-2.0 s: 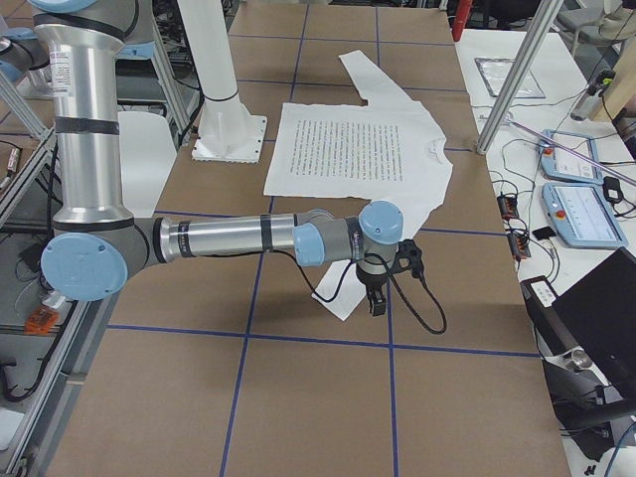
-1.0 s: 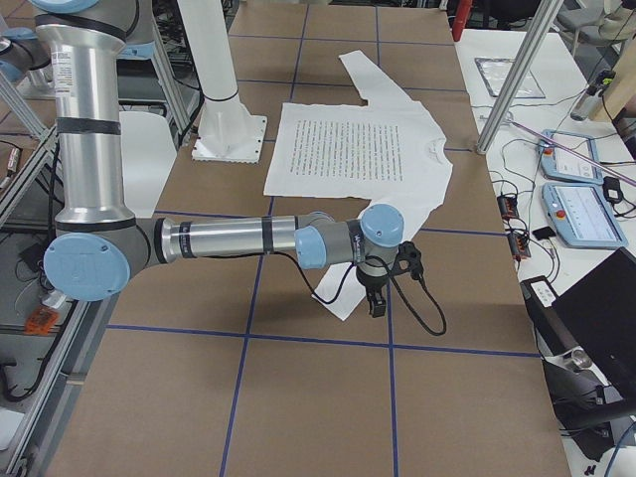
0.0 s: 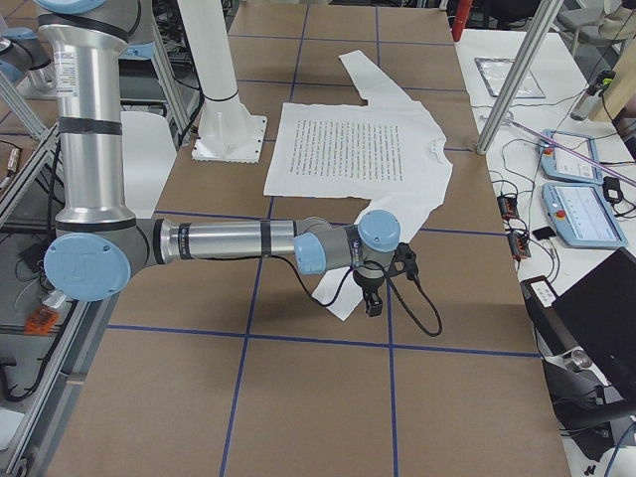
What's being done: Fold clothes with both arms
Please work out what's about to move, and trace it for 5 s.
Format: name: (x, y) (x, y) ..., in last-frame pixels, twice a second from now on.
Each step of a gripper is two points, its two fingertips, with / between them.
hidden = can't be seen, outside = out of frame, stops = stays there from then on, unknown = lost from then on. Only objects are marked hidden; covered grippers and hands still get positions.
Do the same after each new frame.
robot's right gripper: (360, 280)/(369, 310) (357, 274)/(363, 304) (353, 266)/(353, 294) (346, 271)/(337, 297) (336, 291)/(324, 316) (340, 291)/(330, 311) (342, 289)/(331, 308) (335, 290)/(324, 310) (330, 290)/(319, 309) (327, 291)/(317, 306) (318, 299)/(317, 299)

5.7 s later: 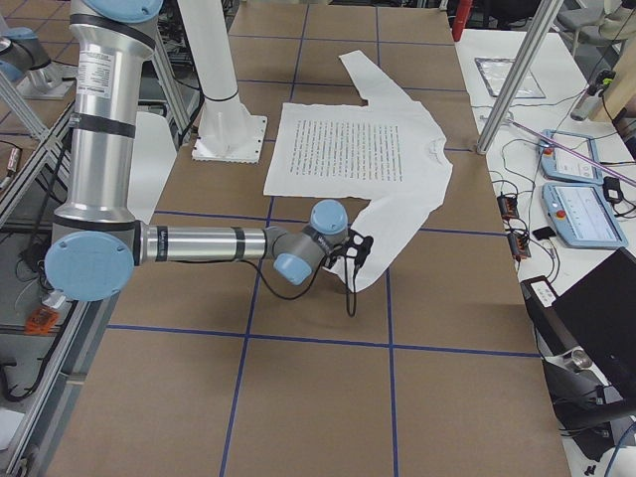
white printed long-sleeve shirt: (370, 164) (366, 155) (364, 151) (363, 148) stops
robot's left gripper: outside outside outside outside outside outside outside outside outside (361, 3)/(357, 11) (359, 28)/(359, 34)
robot's right gripper: (339, 255)/(338, 255) (385, 174)/(385, 174) (398, 117)/(398, 117) (389, 99)/(389, 99) (379, 95)/(379, 95) (373, 91)/(373, 91) (371, 89)/(371, 89) (373, 86)/(372, 90) (377, 76)/(371, 92) (387, 90)/(378, 109) (389, 125)/(377, 145)

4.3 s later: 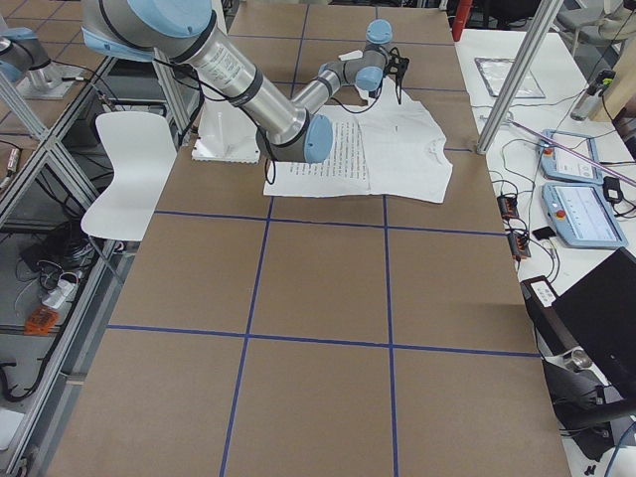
robot's left gripper: outside/(355, 4) (360, 16)/(359, 23) (363, 39)/(363, 45) (363, 47)/(363, 52) (359, 47)/(359, 52) (358, 48)/(358, 53) stops
robot's right gripper: (382, 79)/(375, 97) (389, 109)/(378, 128) (389, 137)/(377, 157) (389, 145)/(376, 165) stops

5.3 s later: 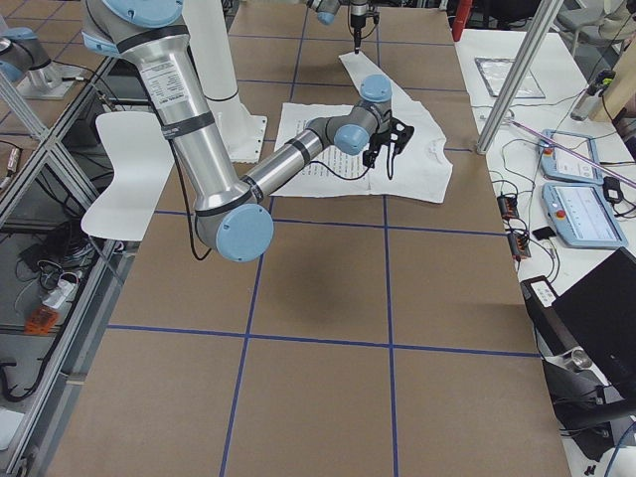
robot's left gripper: (357, 52)/(357, 54) (356, 53)/(356, 54) (358, 53)/(358, 54) (363, 59)/(363, 59) (361, 85)/(361, 85) (372, 114)/(372, 114) (363, 146)/(363, 146) (361, 160)/(361, 160) (366, 168)/(366, 168) (369, 170)/(369, 170) (373, 173)/(375, 173)
robot's right gripper: (386, 147)/(373, 167) (385, 147)/(371, 167) (384, 149)/(370, 169) (379, 157)/(366, 178) (377, 178)/(367, 202) (374, 187)/(365, 211) (373, 197)/(364, 222) stops

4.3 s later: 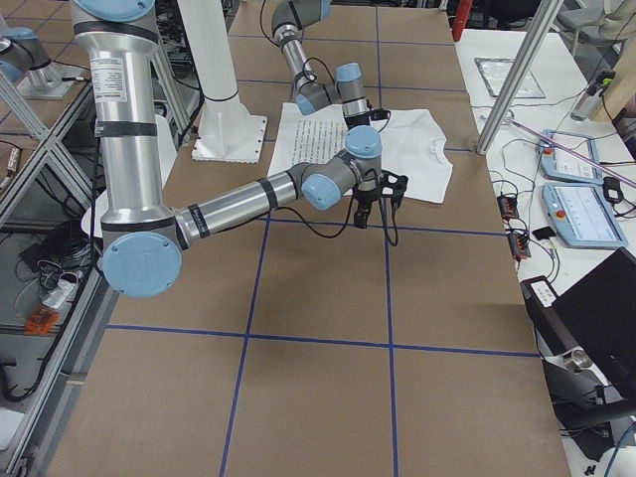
robot's left gripper: (368, 170)/(368, 170) (372, 172)/(372, 172) (371, 173)/(377, 173) (363, 166)/(372, 166) (345, 139)/(351, 139) (341, 127)/(346, 127) stops
robot's right gripper: (373, 201)/(364, 226) (373, 201)/(364, 226) (373, 201)/(364, 226) (369, 193)/(359, 218) (343, 170)/(329, 191) (311, 162)/(293, 179) (291, 173)/(273, 187) (280, 182)/(262, 194) (275, 187)/(259, 198) (272, 189)/(259, 199) (264, 192)/(263, 193)

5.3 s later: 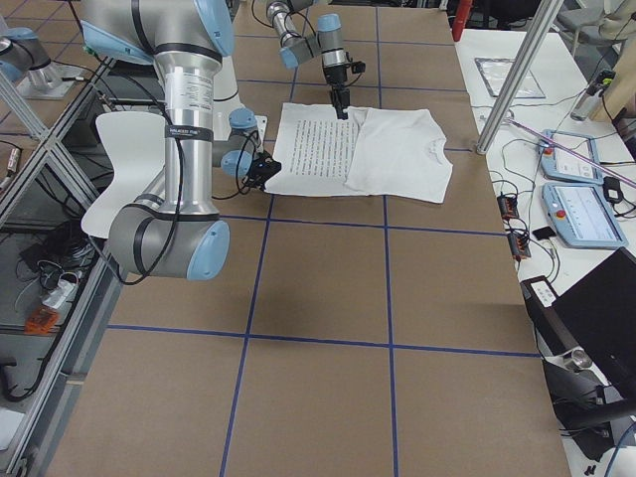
white printed long-sleeve shirt: (360, 153) (360, 153) (360, 153) (360, 153) (360, 153) (360, 153) (360, 153) (360, 153) (360, 153) (352, 150) (345, 148)
robot's left gripper: (341, 121)/(346, 122) (312, 111)/(316, 114) (294, 104)/(298, 109) (284, 102)/(289, 108) (278, 104)/(282, 109) (279, 104)/(283, 109) (284, 104)/(288, 109) (286, 105)/(289, 108) (286, 106)/(287, 106) (282, 99)/(282, 99) (267, 94)/(267, 94)

